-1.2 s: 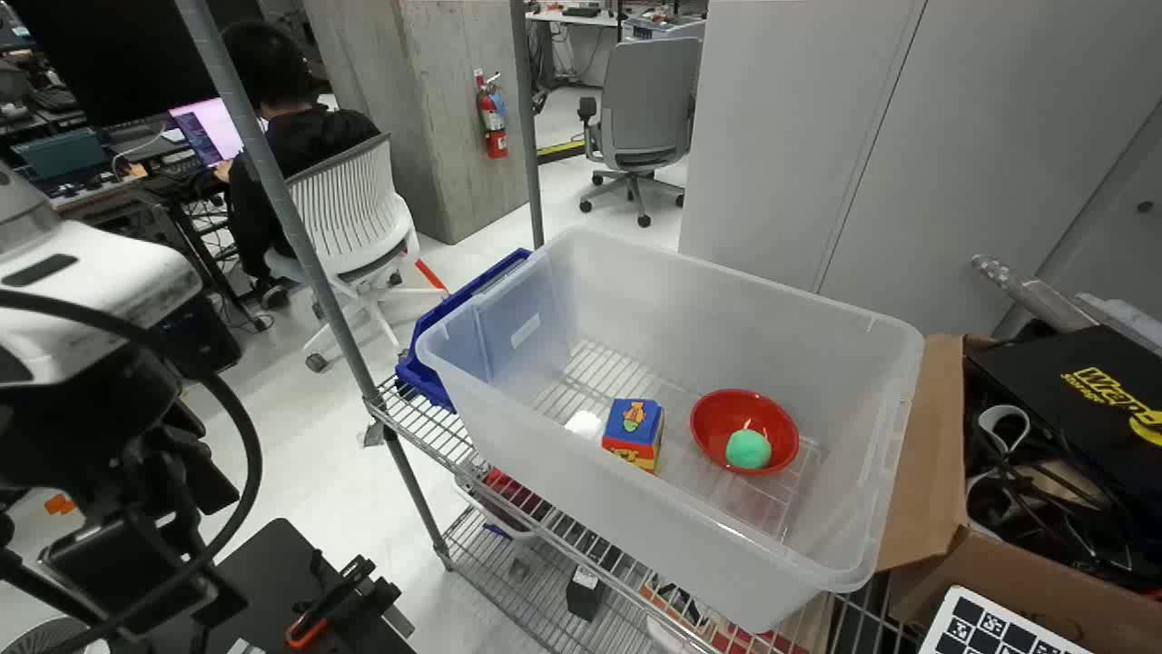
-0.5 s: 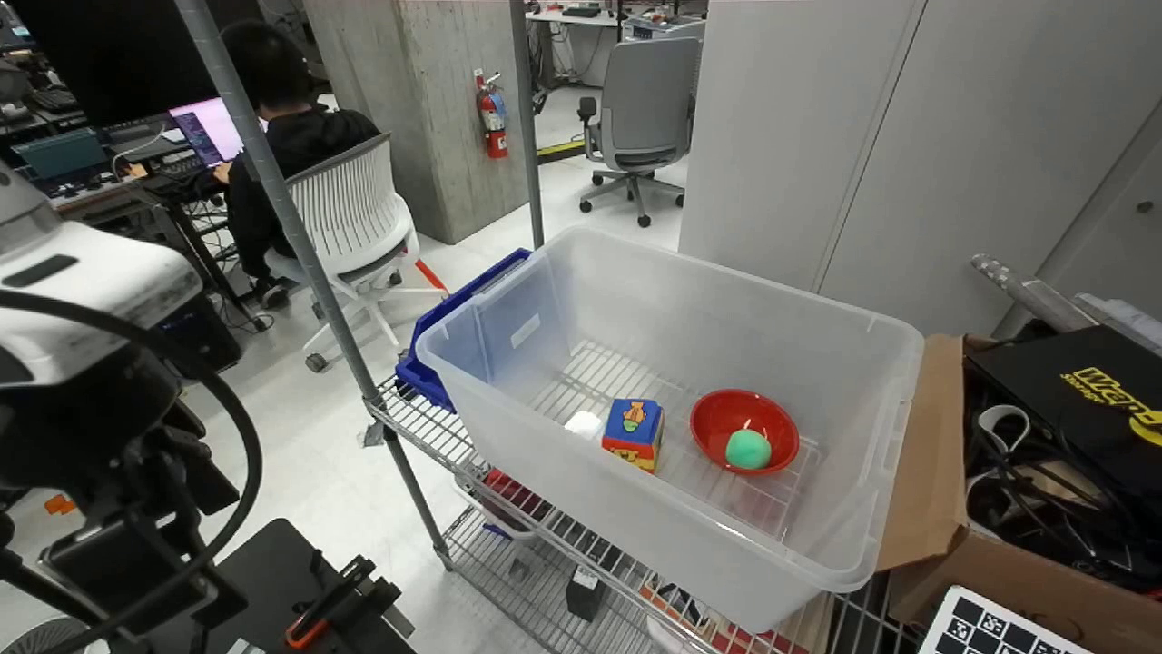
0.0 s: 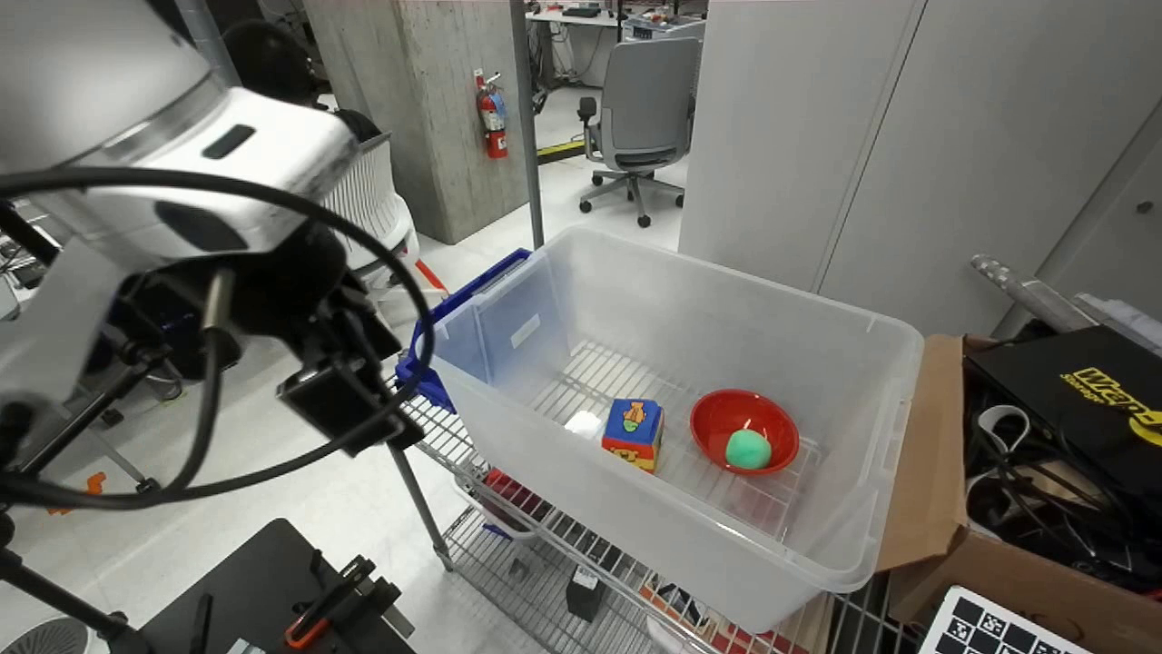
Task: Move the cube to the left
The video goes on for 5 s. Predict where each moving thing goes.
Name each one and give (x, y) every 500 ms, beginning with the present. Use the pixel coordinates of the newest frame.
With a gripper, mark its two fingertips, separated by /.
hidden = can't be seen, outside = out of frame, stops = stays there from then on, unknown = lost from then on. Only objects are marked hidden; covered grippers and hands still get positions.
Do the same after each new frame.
multicolored toy cube: (632, 434) (632, 434) (632, 434) (632, 434) (632, 434) (632, 434) (607, 415) (565, 398) (553, 398) stops
clear plastic bin: (668, 420) (668, 420) (668, 420) (668, 420) (668, 420) (668, 420) (668, 420) (653, 412) stops
gripper: (409, 440)/(390, 359) (554, 391)/(541, 320) (608, 411)/(618, 349) (639, 401)/(650, 349) (654, 438)/(667, 392) (637, 453)/(646, 420) (627, 434)/(631, 419) (559, 399)/(561, 388) (560, 415)/(566, 399) (558, 420)/(572, 383) (542, 386)/(561, 344)

